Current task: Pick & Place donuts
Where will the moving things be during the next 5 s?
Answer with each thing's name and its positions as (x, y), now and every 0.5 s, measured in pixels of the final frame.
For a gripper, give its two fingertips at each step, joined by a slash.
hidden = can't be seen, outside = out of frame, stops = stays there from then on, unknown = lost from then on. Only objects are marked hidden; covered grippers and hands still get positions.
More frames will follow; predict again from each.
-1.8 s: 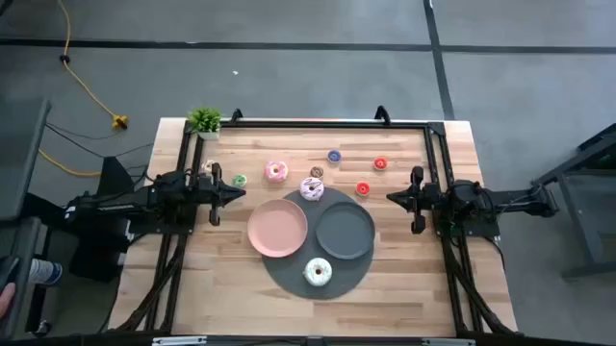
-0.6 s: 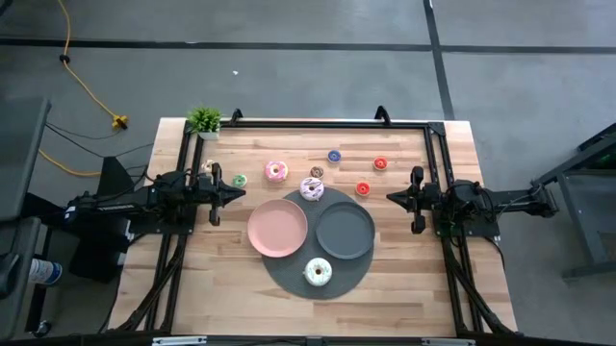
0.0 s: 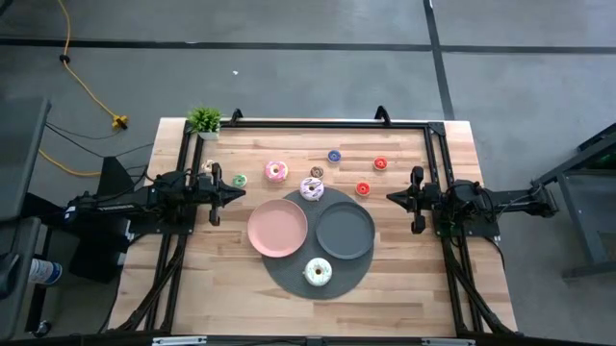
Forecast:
robot's left gripper: (245, 193)/(245, 193) (245, 192)/(245, 193) (245, 190)/(245, 191) (239, 168)/(239, 168) (221, 144)/(221, 144) (204, 131)/(204, 131) (219, 137)/(222, 142) (238, 150)/(241, 158) (234, 179)/(235, 187) (225, 190)/(227, 197) (223, 188)/(224, 194)

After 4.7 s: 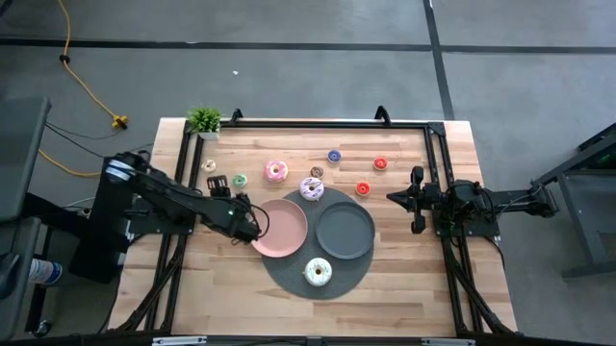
robot's left gripper: (225, 190)/(226, 197) (224, 184)/(227, 191) (215, 171)/(221, 176) (212, 164)/(218, 168) (209, 155)/(223, 163) (208, 153)/(221, 161) (204, 161)/(217, 168) (203, 155)/(216, 164) (204, 158)/(217, 167) (202, 162)/(213, 169) (205, 165)/(211, 170)

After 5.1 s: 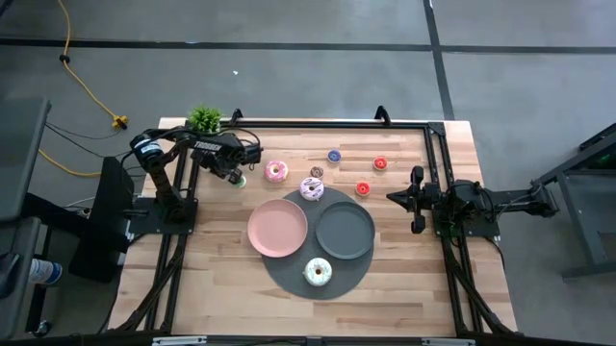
robot's left gripper: (205, 166)/(211, 170) (206, 167)/(209, 169) (210, 163)/(211, 164) (220, 157)/(222, 159) (258, 155)/(260, 157) (300, 176)/(300, 178) (321, 203)/(320, 206) (324, 220)/(323, 221) (323, 226)/(321, 227) (327, 216)/(324, 217) (328, 211)/(323, 214)

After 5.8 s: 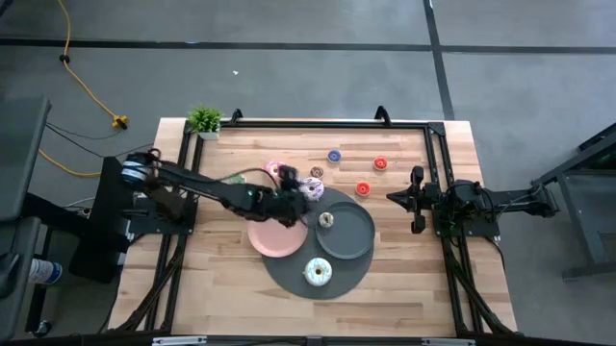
robot's left gripper: (303, 181)/(303, 189) (265, 151)/(270, 158) (242, 135)/(250, 139) (228, 150)/(234, 150) (225, 174)/(231, 172) (227, 179)/(233, 177) (231, 177)/(237, 175) (232, 178)/(238, 176) (235, 179)/(241, 177) (236, 180)/(242, 179) (240, 179)/(242, 178)

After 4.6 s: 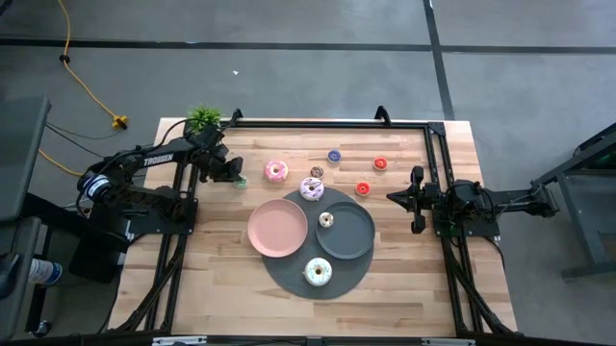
small green donut: (241, 182) (245, 179) (257, 168) (278, 168) (303, 183) (317, 216) hidden hidden hidden hidden hidden
robot's left gripper: (237, 180)/(241, 179) (242, 177)/(243, 177) (254, 165)/(256, 165) (276, 165)/(277, 165) (302, 181)/(303, 182) (317, 216)/(317, 217) (332, 224)/(333, 225) (331, 227)/(332, 228) (326, 231)/(327, 232) (323, 229)/(325, 230) (321, 228)/(326, 233)

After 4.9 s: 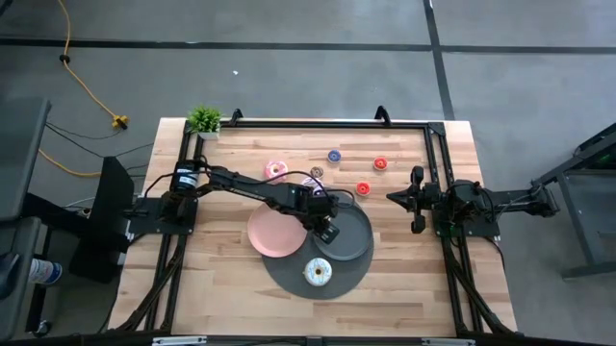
black camera: hidden hidden hidden hidden hidden (290, 333) (265, 322) (263, 324) (270, 326) (277, 329) (276, 331)
robot's left gripper: (321, 227)/(326, 232) (319, 227)/(324, 232) (322, 207)/(327, 213) (320, 177)/(327, 183) (311, 151)/(317, 157) (312, 134)/(316, 139) (301, 135)/(308, 141) (300, 147)/(308, 152) (307, 153)/(316, 157) (308, 162)/(318, 164) (308, 164)/(317, 165)

